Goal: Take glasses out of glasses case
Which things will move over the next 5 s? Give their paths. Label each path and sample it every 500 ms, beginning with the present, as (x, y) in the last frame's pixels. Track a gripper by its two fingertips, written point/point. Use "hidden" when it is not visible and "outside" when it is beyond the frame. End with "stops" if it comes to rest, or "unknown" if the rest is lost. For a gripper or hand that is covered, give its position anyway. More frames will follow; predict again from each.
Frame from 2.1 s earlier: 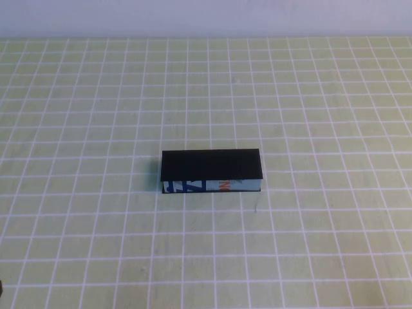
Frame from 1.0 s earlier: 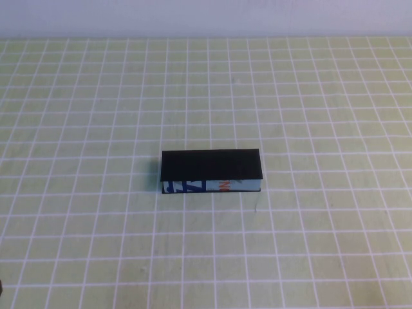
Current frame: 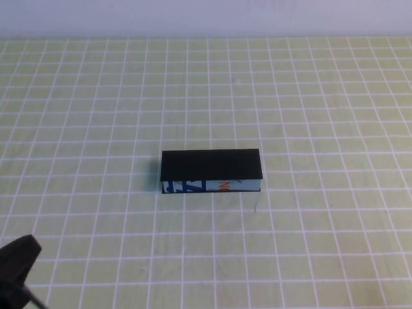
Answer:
robot's left gripper: (31, 246)/(31, 246) (108, 151)/(108, 151) (153, 116)/(153, 116) (177, 131)/(177, 131) (178, 146)/(178, 146) (180, 148)/(180, 148) (180, 148)/(180, 148) (174, 147)/(174, 147) stops
robot's right gripper: outside outside outside outside outside outside (338, 163)/(338, 163) (222, 179)/(223, 177) (214, 189)/(217, 167) (211, 181)/(213, 161) (211, 183)/(213, 166)

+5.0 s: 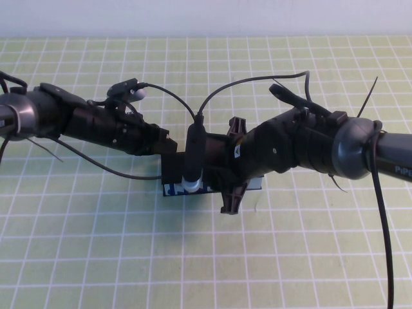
robot's left gripper: (176, 149)/(176, 149) (176, 147)/(176, 147) (175, 146)/(175, 146) (161, 122)/(161, 122) (172, 170)/(172, 170) (176, 166)/(176, 166) (177, 167)/(177, 167) (179, 171)/(179, 171) stops
robot's right gripper: (211, 183)/(213, 166) (212, 177)/(213, 171) (212, 166)/(213, 164) (212, 163)/(212, 161) (212, 163)/(212, 161) (211, 161)/(212, 160) (211, 161)/(211, 160) (208, 153)/(214, 141) (224, 190)/(224, 190) (217, 159)/(217, 158) (222, 142)/(222, 142)

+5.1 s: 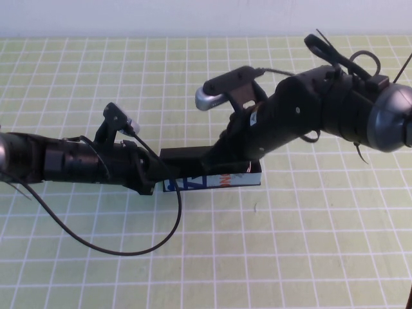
black glasses case with printed sides: (211, 168) (211, 168) (210, 164) (208, 153) (208, 153) (211, 164) (211, 169) (210, 172) (207, 175) (201, 179) (201, 179)
black-framed glasses: (215, 168) (215, 168) (214, 167) (214, 167) (214, 167) (215, 169) (215, 174) (214, 177) (208, 181) (192, 186) (191, 188)
robot's left gripper: (179, 172)/(179, 172) (179, 172)/(179, 172) (178, 174)/(178, 174) (178, 174)/(178, 174) (178, 175)/(178, 175) (179, 176)/(179, 176) (178, 174)/(178, 174) (170, 166)/(170, 166) (167, 162)/(167, 162) (160, 152)/(160, 152) (163, 137)/(163, 137)
robot's right gripper: (222, 154)/(222, 154) (217, 175)/(217, 175) (208, 153)/(208, 153) (211, 123)/(211, 123) (207, 124)/(207, 124) (213, 137)/(213, 137) (216, 144)/(216, 144) (217, 147)/(217, 147) (219, 154)/(219, 154) (224, 160)/(224, 160) (224, 153)/(224, 153)

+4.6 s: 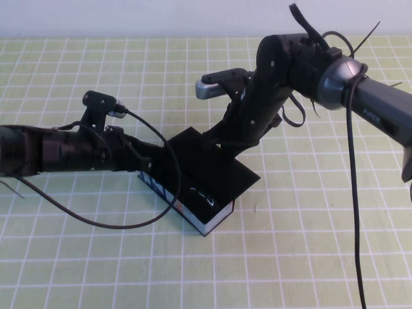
black glasses case with printed sides: (200, 180) (201, 179) (202, 178) (204, 177) (205, 176) stops
black-framed glasses: (189, 187) (191, 188) (194, 188) (197, 189) (201, 191) (201, 191) (201, 191) (201, 191) (201, 191) (202, 189) (210, 184)
robot's left gripper: (160, 152)/(160, 152) (160, 130)/(160, 130) (145, 155)/(145, 155) (152, 165)/(152, 165) (152, 165)/(152, 165) (135, 152)/(135, 152) (131, 146)/(131, 146) stops
robot's right gripper: (224, 155)/(224, 155) (224, 153)/(224, 153) (222, 153)/(222, 152) (193, 109)/(200, 106) (178, 169)/(185, 162) (182, 172)/(192, 160) (187, 201)/(196, 189) (182, 186)/(194, 172) (188, 194)/(199, 180) (190, 197)/(199, 186) (193, 186)/(196, 183)

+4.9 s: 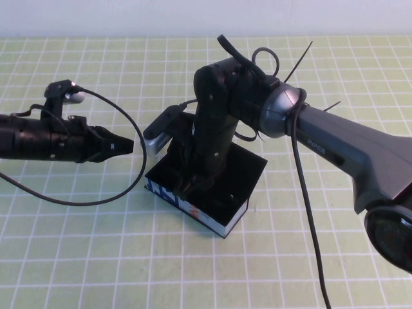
black-framed glasses: (202, 187) (242, 175) (282, 162) (303, 161) (293, 177) (297, 178) stops
robot's left gripper: (132, 146)/(132, 146) (129, 128)/(129, 128) (104, 114)/(104, 114) (94, 127)/(94, 127) (93, 126)/(93, 126) (93, 126)/(93, 126) (89, 118)/(89, 118) (51, 144)/(51, 144) outside outside outside
robot's right gripper: (193, 192)/(196, 189) (191, 133)/(194, 129) (303, 106)/(308, 105) (292, 152)/(296, 152) (284, 174)/(289, 174) (293, 170)/(311, 168) (335, 150)/(337, 150) outside outside outside outside

